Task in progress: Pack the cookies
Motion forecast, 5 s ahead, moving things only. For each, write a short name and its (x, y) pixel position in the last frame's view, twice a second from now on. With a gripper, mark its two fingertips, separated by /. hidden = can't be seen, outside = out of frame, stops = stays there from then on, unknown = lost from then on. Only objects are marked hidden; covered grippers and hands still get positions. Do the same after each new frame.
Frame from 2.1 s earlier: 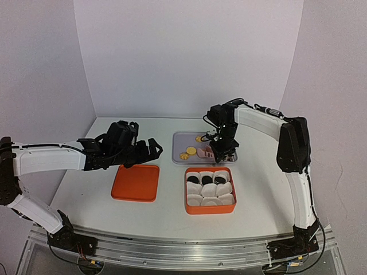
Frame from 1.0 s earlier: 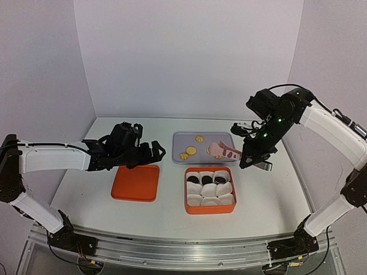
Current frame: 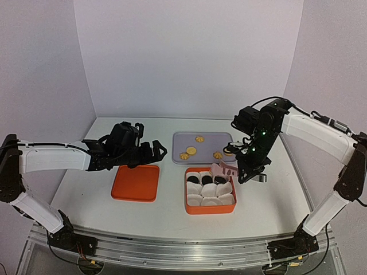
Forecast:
pink paw-shaped tongs: (235, 172) (230, 173) (231, 175) (234, 180) (237, 186) (237, 186) (239, 185) (241, 187) (240, 187) stops
round yellow cookie: (215, 170) (212, 170) (213, 174) (217, 180) (220, 186) (221, 186) (222, 184) (225, 186) stops
robot's left gripper: (146, 158)/(166, 152) (148, 161)/(168, 156) (150, 164)/(170, 159) (152, 163)/(171, 159) stops
robot's right gripper: (240, 182)/(243, 181) (234, 181)/(237, 181) (236, 187)/(239, 186) (242, 191)/(245, 191) (242, 196)/(245, 195) (242, 195)/(246, 195) (243, 194)/(246, 194) (246, 196)/(249, 195) (244, 196)/(247, 196) (243, 195)/(246, 194) (242, 194)/(247, 192)

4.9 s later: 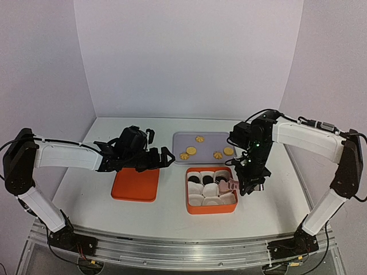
pink paw-shaped tongs: (239, 186) (239, 184) (236, 179) (224, 170) (211, 161) (200, 153) (198, 153) (199, 154) (198, 155) (206, 150) (224, 163)
round yellow cookie: (191, 151) (191, 151) (191, 151) (191, 151) (191, 151) (191, 151) (191, 151) (191, 151) (191, 149) (194, 143) (204, 156)
robot's left gripper: (154, 163)/(174, 159) (153, 162)/(173, 157) (152, 161)/(171, 156) (151, 158)/(170, 153) (145, 159)/(165, 154) (141, 158)/(161, 153) (139, 159)/(159, 153) (137, 160)/(157, 154) (137, 159)/(157, 154) (137, 161)/(157, 155) (141, 160)/(161, 154)
robot's right gripper: (242, 194)/(247, 193) (241, 194)/(248, 192) (240, 188)/(245, 187) (230, 159)/(236, 158) (208, 164)/(213, 163) (203, 160)/(210, 159) (202, 161)/(209, 159) (202, 161)/(209, 160) (202, 164)/(206, 163) (206, 155)/(210, 154) (233, 176)/(235, 175)

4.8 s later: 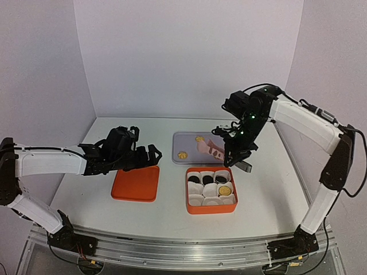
pink paw-shaped tongs: (221, 154) (231, 179) (230, 186) (229, 189) (228, 190) (227, 190) (226, 189) (226, 189) (226, 185) (225, 182) (224, 180)
round yellow cookie: (202, 147) (208, 174) (209, 182) (209, 187) (209, 188) (209, 189) (209, 190) (209, 191) stops
robot's right gripper: (226, 166)/(229, 165) (237, 190)/(239, 189) (235, 197)/(237, 196) (234, 200)/(237, 199) (233, 199)/(236, 198) (233, 200)/(236, 199) (231, 198)/(236, 196) (230, 198)/(236, 196) (228, 193)/(235, 191) stops

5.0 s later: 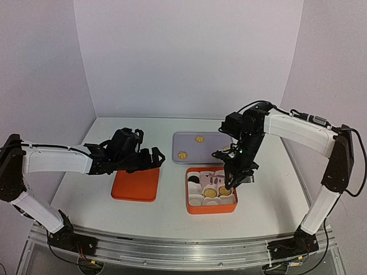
pink paw-shaped tongs: (224, 179) (230, 166) (237, 153) (236, 153) (235, 154) (235, 154) (236, 145) (223, 167) (216, 181) (213, 184) (212, 183)
round yellow cookie: (228, 151) (228, 151) (228, 151) (228, 151) (228, 151) (228, 150) (224, 139) (202, 163) (194, 180) (193, 183) (193, 183)
robot's right gripper: (227, 188)/(233, 187) (229, 153)/(236, 152) (240, 160)/(246, 159) (238, 160)/(244, 159) (238, 163)/(245, 161) (238, 161)/(242, 161) (241, 150)/(244, 150) (225, 182)/(228, 181) (221, 191)/(223, 191) (222, 195)/(225, 194) (220, 195)/(223, 194)

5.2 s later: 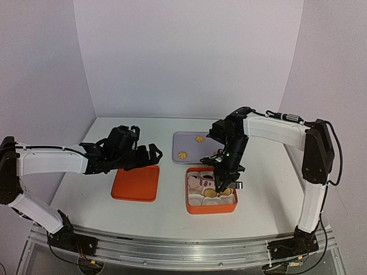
pink paw-shaped tongs: (212, 183) (212, 184) (212, 183) (213, 179) (217, 146) (229, 150) (227, 152) stops
round yellow cookie: (193, 183) (193, 184) (193, 187) (194, 190) stops
robot's left gripper: (141, 160)/(161, 154) (141, 160)/(161, 154) (141, 160)/(161, 154) (141, 160)/(161, 155) (144, 157)/(165, 152) (147, 156)/(168, 151) stops
robot's right gripper: (218, 192)/(221, 191) (218, 191)/(222, 190) (217, 191)/(224, 190) (218, 187)/(224, 186) (220, 154)/(226, 153) (231, 157)/(237, 156) (229, 158)/(236, 157) stops

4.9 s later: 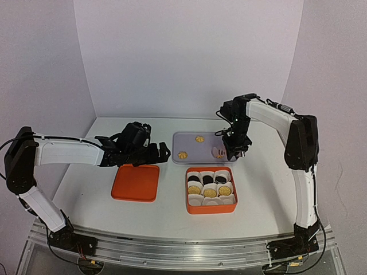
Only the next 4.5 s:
pink paw-shaped tongs: (227, 153) (226, 156) (227, 154) (231, 148) (233, 167) (236, 183) (239, 189) (242, 195) stops
golden swirl cookie: (218, 155) (218, 154) (218, 152) (221, 141) hidden hidden hidden hidden hidden hidden
robot's right gripper: (229, 159)/(236, 158) (229, 163)/(234, 162) (230, 161)/(234, 160) (234, 153)/(237, 152) (235, 173)/(238, 172) (241, 194)/(244, 193) (246, 202)/(249, 201) (249, 207)/(252, 206) (248, 207)/(253, 205) (246, 205)/(253, 203)

